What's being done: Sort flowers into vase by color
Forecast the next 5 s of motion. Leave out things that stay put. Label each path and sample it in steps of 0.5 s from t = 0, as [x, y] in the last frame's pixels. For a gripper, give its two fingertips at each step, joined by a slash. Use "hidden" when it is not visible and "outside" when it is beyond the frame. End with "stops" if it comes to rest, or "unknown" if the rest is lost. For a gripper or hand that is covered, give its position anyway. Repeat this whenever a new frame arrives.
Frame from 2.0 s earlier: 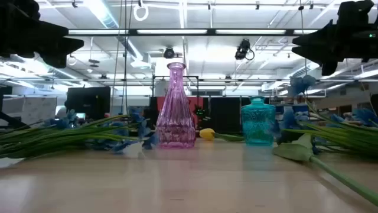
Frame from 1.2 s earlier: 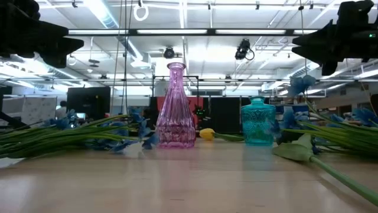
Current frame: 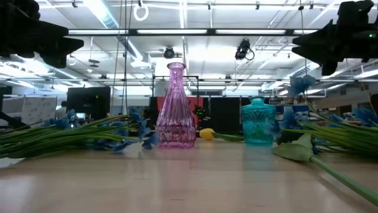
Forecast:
yellow tulip: hidden hidden hidden hidden hidden hidden hidden hidden [267, 98] [242, 50] [233, 38]
robot's left gripper: [82, 43]/[67, 33] [83, 38]/[68, 25] [83, 27]/[69, 12] [91, 40]/[90, 28] [93, 30]/[95, 20] [111, 46]/[113, 35] [124, 48]/[124, 36] stops
robot's right gripper: [292, 42]/[292, 50] [293, 38]/[292, 47] [295, 29]/[294, 39] [283, 53]/[287, 59] [275, 90]/[281, 92] [284, 120]/[290, 119] [287, 137]/[292, 135] [288, 141]/[290, 140] [275, 110]/[276, 110] [234, 31]/[235, 33] [226, 28]/[227, 30]

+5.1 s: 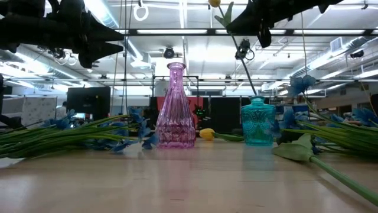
teal glass vase: [258, 122] [292, 121] [298, 121] [297, 121] [297, 121] [298, 121] [304, 122] stops
yellow tulip: [233, 37] [240, 46] [252, 39] [266, 29] [274, 34] [282, 49] [283, 59] [280, 64] [278, 62] [276, 61] [274, 60]
robot's right gripper: [227, 29]/[227, 31] [230, 41]/[231, 42] [237, 27]/[238, 29] [263, 10]/[263, 12] [269, 28]/[269, 30] [277, 37]/[277, 38] [282, 57]/[282, 61] [290, 50]/[288, 62] [283, 100]/[289, 103] [262, 124]/[269, 125] [244, 137]/[249, 137]

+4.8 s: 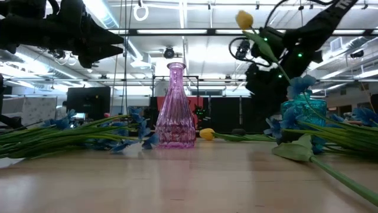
teal glass vase: [304, 122] [304, 122] [304, 122] [304, 122] [304, 122] [304, 122] [304, 122] [304, 122] [304, 122] [316, 121] [327, 128]
yellow tulip: [276, 61] [272, 59] [272, 59] [272, 59] [272, 59] [272, 59] [272, 59] [272, 59] [273, 59] [270, 62] [247, 118]
yellow tulip: [239, 137] [239, 137] [242, 137] [255, 97] [269, 38] [283, 11] [290, 16] [284, 25] [281, 40] [276, 55] [249, 112]
robot's right gripper: [246, 124]/[252, 125] [246, 144]/[250, 143] [250, 142]/[250, 142] [249, 106]/[249, 106] [260, 30]/[261, 31] [276, 7]/[276, 8] [289, 6]/[288, 8] [275, 8]/[274, 9] [275, 35]/[275, 36] [274, 57]/[274, 58] [274, 63]/[272, 67]

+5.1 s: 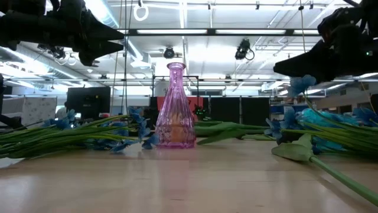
teal glass vase: [329, 130] [331, 130] [333, 131] [334, 131] [334, 131] [331, 131] [332, 131] [332, 131] [332, 131] [327, 129] [313, 124]
yellow tulip: [241, 131] [240, 132] [240, 132] [239, 133] [238, 133] [238, 133] [238, 133] [237, 133] [237, 133] [232, 131] [223, 126]
yellow tulip: [242, 126] [242, 126] [242, 126] [241, 127] [241, 127] [240, 127] [240, 127] [240, 127] [239, 127] [234, 126] [223, 124]
robot's right gripper: [275, 66]/[273, 69] [269, 82]/[267, 84] [295, 108]/[286, 110] [307, 132]/[293, 130] [315, 126]/[297, 124] [325, 126]/[302, 123] [334, 132]/[310, 129] [331, 135]/[314, 132] [325, 135]/[310, 132] [302, 128]/[292, 125] [288, 122]/[282, 120]

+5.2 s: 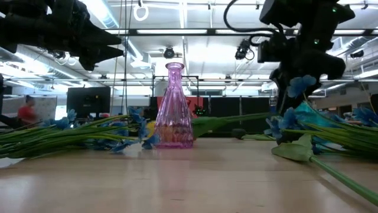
teal glass vase: [307, 122] [289, 120] [277, 114] [266, 114] [263, 112] [265, 113] [264, 109] [262, 105] [261, 101] [259, 96] [258, 94]
yellow tulip: [220, 124] [204, 120] [198, 103] [199, 89] [200, 75] [204, 73] [205, 69] [207, 65] [210, 58] [215, 49] [221, 41]
yellow tulip: [219, 123] [201, 118] [196, 98] [200, 82] [202, 69] [206, 67] [207, 63] [208, 58] [211, 52] [216, 45] [222, 39]
robot's left gripper: [124, 52]/[122, 42] [124, 52]/[122, 41] [123, 57]/[124, 47] [127, 38]/[128, 28] [127, 40]/[128, 30] [141, 59]/[142, 44] [160, 70]/[163, 56] [172, 72]/[176, 60] [187, 64]/[191, 49] [198, 41]/[201, 26] [209, 27]/[209, 11]
robot's right gripper: [280, 114]/[276, 114] [266, 106]/[264, 107] [257, 94]/[258, 97] [250, 91]/[252, 95] [252, 85]/[254, 89] [257, 89]/[258, 92] [256, 85]/[257, 88] [255, 80]/[256, 84] [253, 73]/[254, 77] [253, 67]/[252, 72] [253, 66]/[252, 71]

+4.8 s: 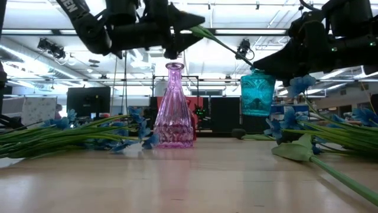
teal glass vase: [258, 93] [258, 96] [256, 100] [255, 103] [253, 105] [253, 106] [254, 110] [253, 119] [254, 123] stops
yellow tulip: [219, 43] [224, 40] [230, 42] [235, 44] [240, 45] [244, 47] [246, 52] [246, 59] [246, 62] [243, 64] [240, 66]
yellow tulip: [220, 41] [225, 39] [231, 42] [236, 45] [241, 47] [245, 50] [247, 58] [248, 68] [248, 73] [246, 74] [244, 76]
robot's left gripper: [205, 34]/[206, 18] [220, 27]/[219, 11] [228, 13]/outside [234, 11]/outside [254, 24]/[251, 6] [269, 33]/[268, 17] [275, 41]/[275, 25] [278, 47]/[279, 32] [279, 55]/[279, 39] [271, 69]/[272, 53] [263, 59]/[262, 44]
robot's right gripper: [253, 64]/[252, 69] [254, 68]/[252, 73] [253, 70]/[252, 74] [251, 73]/[250, 78] [247, 81]/[247, 85] [246, 80]/[246, 85] [247, 85]/[247, 90] [247, 97]/[247, 101] [247, 99]/[248, 106] [247, 99]/[248, 107] [250, 97]/[251, 104]

